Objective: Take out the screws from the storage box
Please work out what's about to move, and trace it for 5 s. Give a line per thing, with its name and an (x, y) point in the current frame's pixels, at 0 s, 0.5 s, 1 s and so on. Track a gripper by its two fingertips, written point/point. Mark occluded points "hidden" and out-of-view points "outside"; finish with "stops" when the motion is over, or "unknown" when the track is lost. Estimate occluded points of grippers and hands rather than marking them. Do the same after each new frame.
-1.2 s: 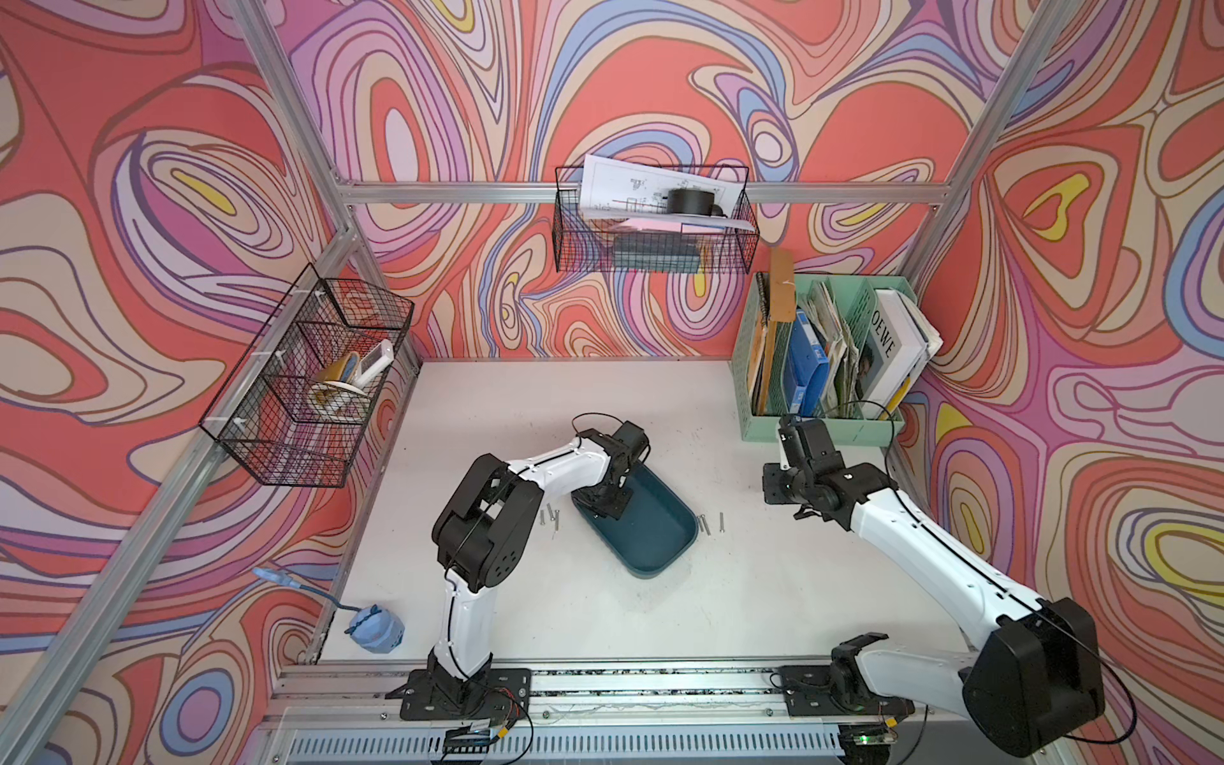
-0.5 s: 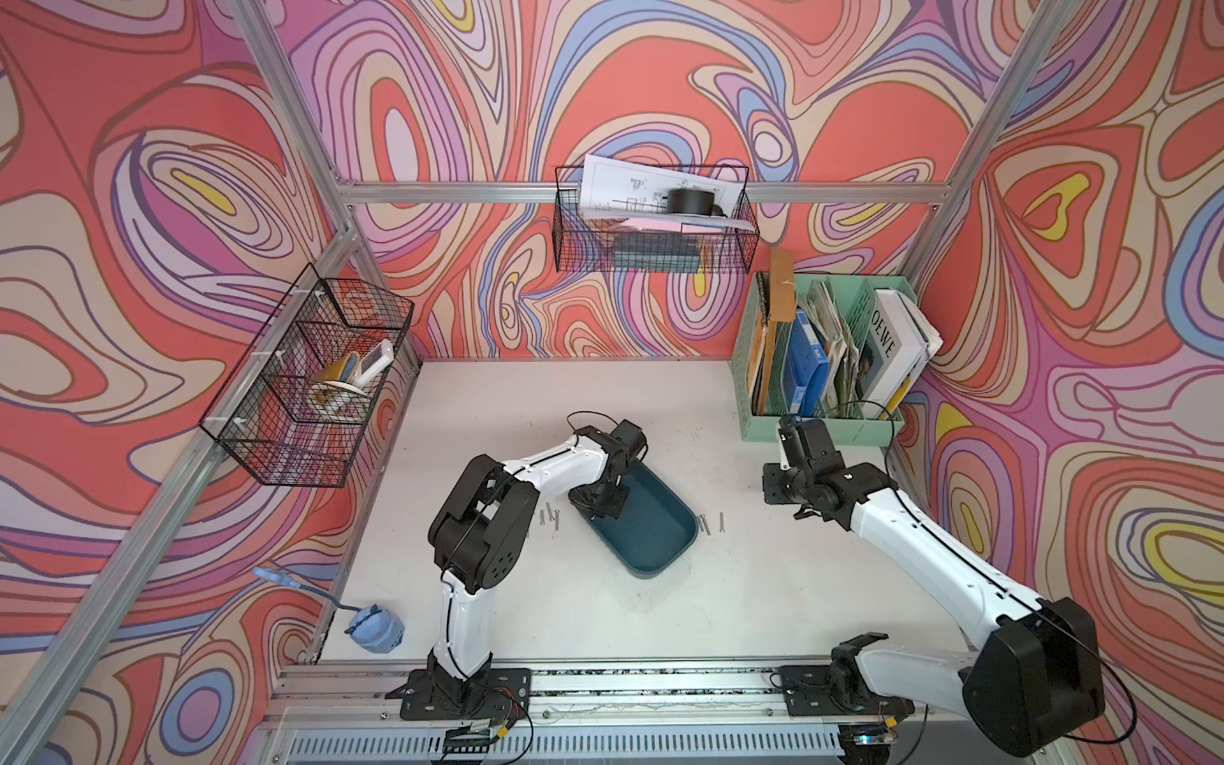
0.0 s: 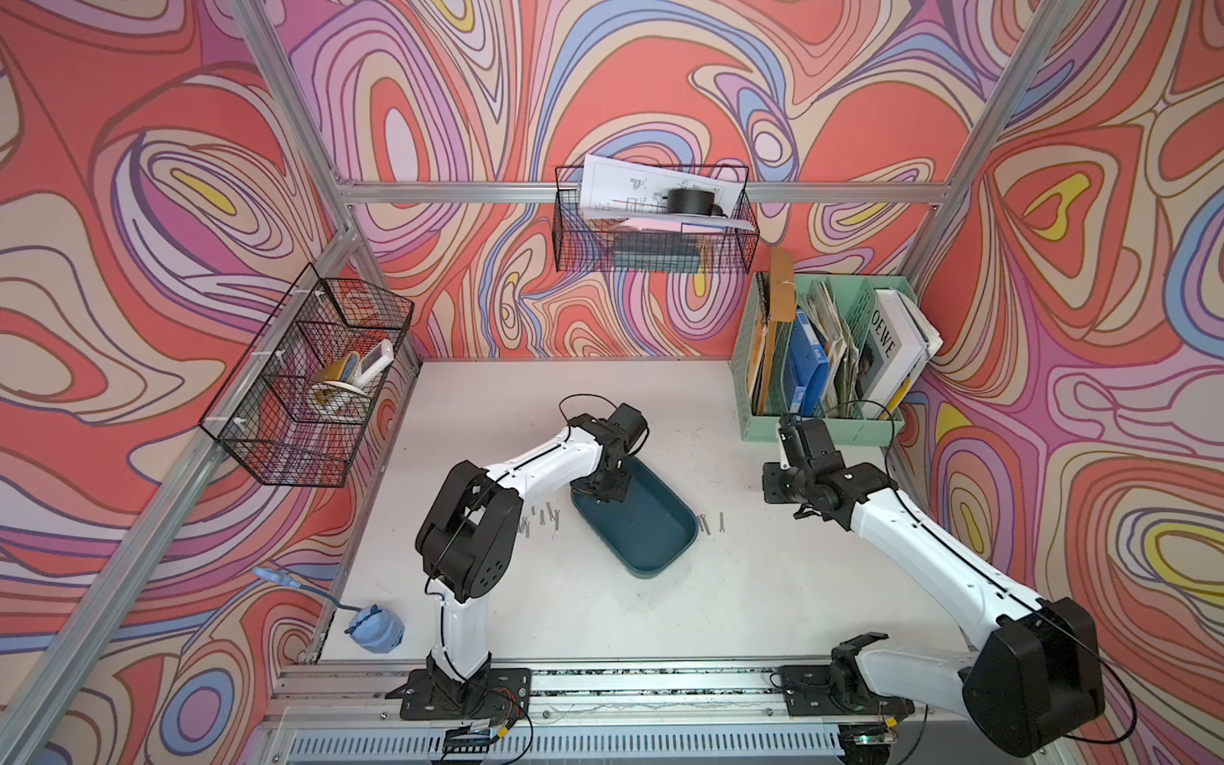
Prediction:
robot's left gripper: (601, 493)/(603, 494) (567, 473)/(571, 474) (537, 505)/(542, 505) (538, 517)/(542, 517) (537, 518)/(543, 517) (533, 516)/(546, 516) (523, 471)/(556, 466) (499, 451)/(547, 438) (497, 454)/(543, 439) (471, 444)/(520, 428) (440, 458)/(490, 443)
robot's right gripper: (766, 480)/(787, 480) (766, 480)/(787, 480) (766, 480)/(787, 480) (766, 480)/(787, 480) (766, 480)/(787, 480) (766, 480)/(787, 480) (766, 480)/(787, 480) (771, 469)/(794, 470) (790, 439)/(834, 449) (785, 438)/(838, 448) (792, 444)/(843, 455)

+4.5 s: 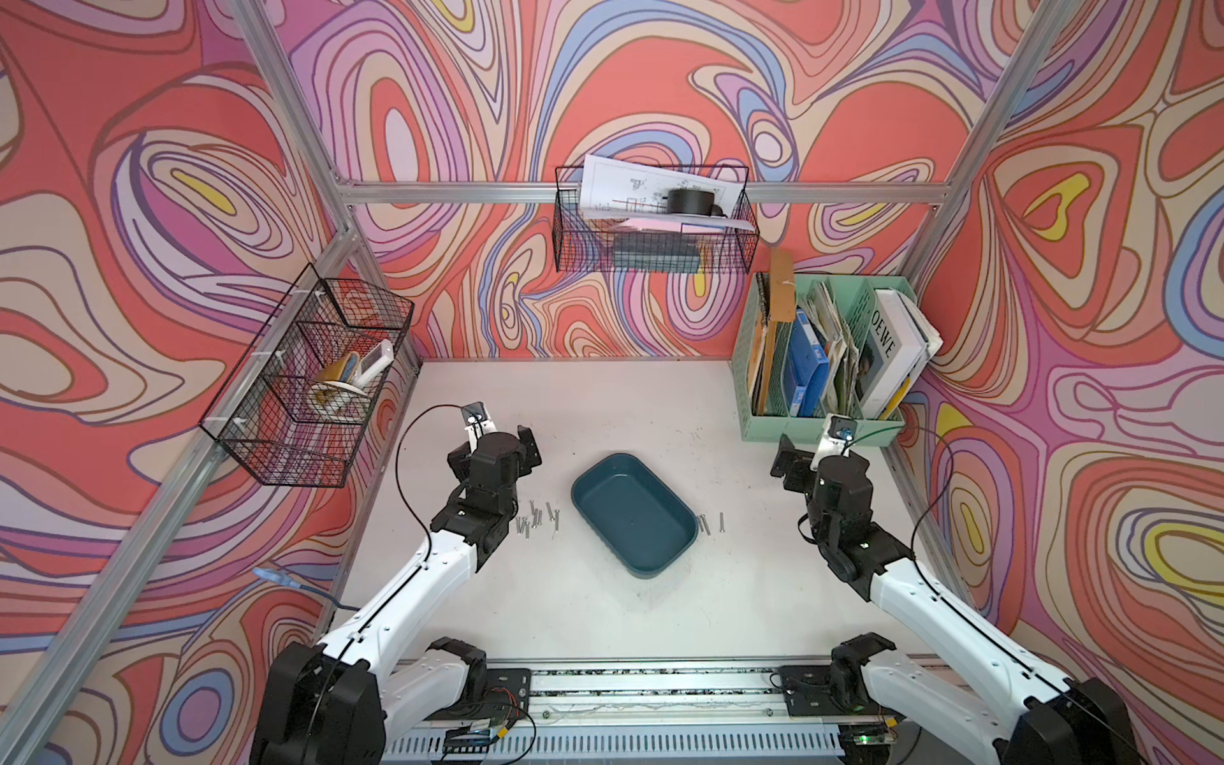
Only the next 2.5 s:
robot's left gripper: (471, 444)/(520, 428) (440, 458)/(490, 443) (442, 475)/(489, 467) (456, 477)/(502, 471) (463, 462)/(509, 458) (463, 463)/(509, 459)

